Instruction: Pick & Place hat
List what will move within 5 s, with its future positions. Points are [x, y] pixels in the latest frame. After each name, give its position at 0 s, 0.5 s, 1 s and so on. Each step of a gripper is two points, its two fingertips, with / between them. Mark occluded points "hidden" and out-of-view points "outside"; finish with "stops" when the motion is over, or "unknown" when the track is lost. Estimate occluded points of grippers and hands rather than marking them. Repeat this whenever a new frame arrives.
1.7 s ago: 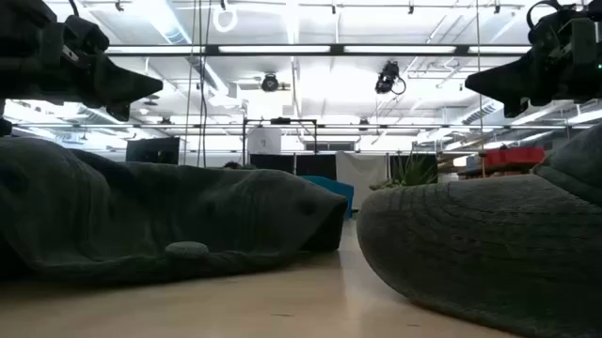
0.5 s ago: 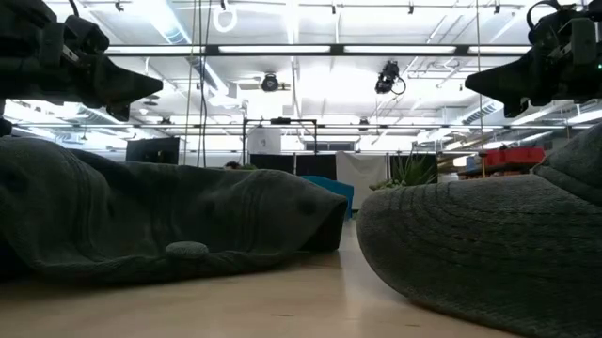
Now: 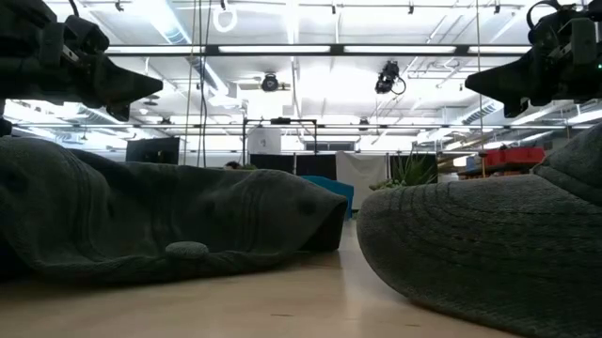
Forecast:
robot's left gripper: [161, 88]/[161, 88] [161, 88]/[161, 88] [161, 85]/[161, 85] [161, 83]/[161, 83] [165, 83]/[162, 75] [162, 60]/[165, 50] [185, 62]/[191, 56] [190, 84]/[198, 81] stops
robot's right gripper: [465, 84]/[463, 87] [465, 84]/[463, 87] [465, 84]/[463, 87] [465, 84]/[463, 87] [467, 83]/[464, 86] [460, 89]/[460, 91] [460, 75]/[464, 80] [443, 114]/[446, 118] [483, 178]/[484, 174] [481, 206]/[478, 201] [465, 169]/[465, 169]

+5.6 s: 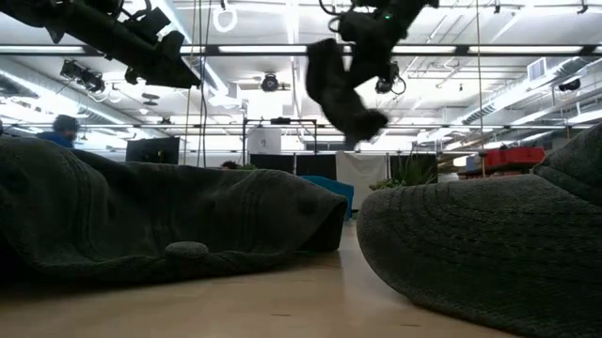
dark green cap with top button: [162, 214] [162, 214] [162, 214] [162, 214] [162, 214] [162, 214] [162, 214] [162, 214] [163, 213] [169, 208] [251, 131]
robot's left gripper: [190, 86]/[199, 83] [190, 86]/[199, 83] [190, 86]/[199, 83] [190, 86]/[199, 84] [204, 82]/[208, 74] [208, 69]/[208, 54] [202, 73]/[199, 57] [195, 81]/[191, 64] stops
robot's right gripper: [342, 91]/[342, 91] [307, 145]/[307, 145] [319, 160]/[321, 160] [318, 145]/[324, 145] [338, 117]/[340, 118] [353, 115]/[354, 117] [335, 114]/[333, 118] [253, 46]/[247, 71] [251, 138]/[252, 154] [222, 204]/[229, 206] [285, 85]/[285, 86]

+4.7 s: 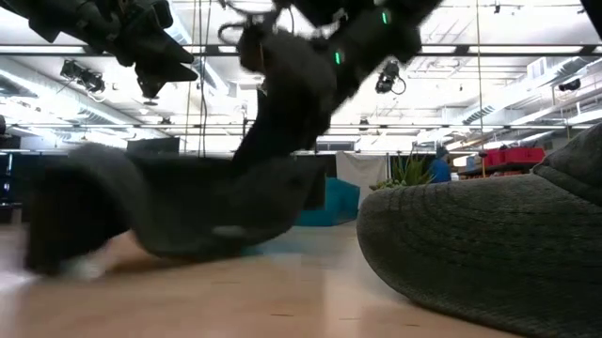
dark green cap with top button: [171, 207] [304, 80] [301, 145] [291, 161] [284, 172] stops
dark green cap with stitched brim: [503, 239] [503, 239] [503, 239] [503, 239] [503, 239] [503, 239] [503, 239] [503, 239] [497, 241] [448, 197] [349, 85]
robot's right gripper: [236, 169]/[237, 170] [324, 63]/[324, 63] [329, 119]/[329, 119] [326, 157]/[327, 157] [315, 154]/[321, 157] [333, 103]/[340, 108] [430, 67]/[431, 78] [588, 72]/[541, 118] outside/[597, 202] [522, 212]/[519, 212] [362, 74]/[364, 75]

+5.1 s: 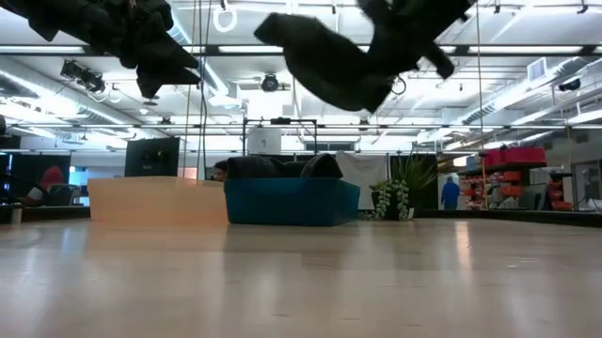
dark green cap with stitched brim: [329, 63] [303, 113] [290, 143] [294, 157] stops
robot's left gripper: [199, 81]/[197, 67] [201, 78]/[199, 64] [201, 77]/[200, 63] [201, 78]/[199, 64] [189, 60]/[181, 38] [136, 17]/outside [102, 42]/[94, 20] outside outside outside [151, 83]/[150, 83]
robot's right gripper: [358, 78]/[361, 80] [337, 128]/[340, 130] [332, 166]/[336, 169] [330, 155]/[340, 160] [344, 92]/[354, 103] [357, 75]/[366, 86] [355, 94]/[365, 102] [357, 98]/[367, 105] [357, 98]/[367, 105] [358, 98]/[368, 105] [361, 104]/[371, 110]

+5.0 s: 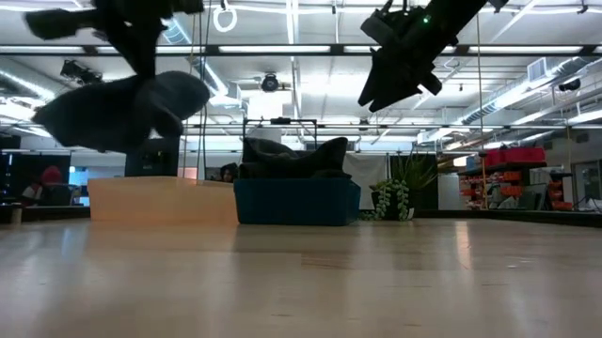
navy blue cap: [120, 111] [140, 140] [160, 169] [169, 186] [169, 195] hidden hidden hidden hidden hidden hidden
robot's left gripper: [151, 83]/[150, 83] [179, 111]/[179, 111] [178, 159]/[178, 159] [203, 164]/[203, 164] [206, 172]/[203, 173] [208, 170]/[201, 175] [213, 163]/[210, 167] [227, 149]/[225, 154] [227, 149]/[227, 154] [227, 149]/[227, 154] [229, 101]/[228, 102]
robot's right gripper: [361, 104]/[371, 110] [363, 109]/[374, 114] [363, 109]/[374, 115] [362, 108]/[373, 114] [362, 108]/[373, 114] [366, 112]/[374, 117] [479, 65]/[480, 80] outside outside outside [458, 15]/[458, 15]

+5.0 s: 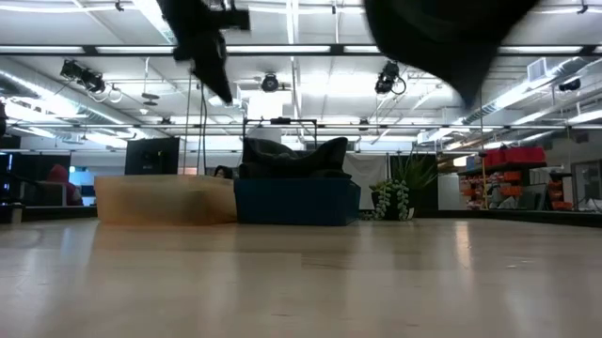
navy blue cap: [445, 23] [304, 42] [282, 96] [274, 92] [273, 94] [258, 97] [206, 82] [160, 79] [191, 148] [188, 164] [181, 165]
robot's left gripper: [229, 101]/[228, 102] [196, 5]/[196, 4] outside [293, 60]/[294, 64] [289, 69]/[288, 71] [274, 81]/[274, 81] [214, 61]/[215, 62] [162, 68]/[163, 68] [181, 128]/[182, 129] [196, 148]/[196, 149] [195, 157]/[195, 157]
robot's right gripper: [458, 15]/[458, 15] [332, 27]/[332, 27] [310, 83]/[310, 83] [301, 76]/[301, 76] [299, 68]/[299, 68] [302, 74]/[307, 75] [326, 95]/[336, 94] stops

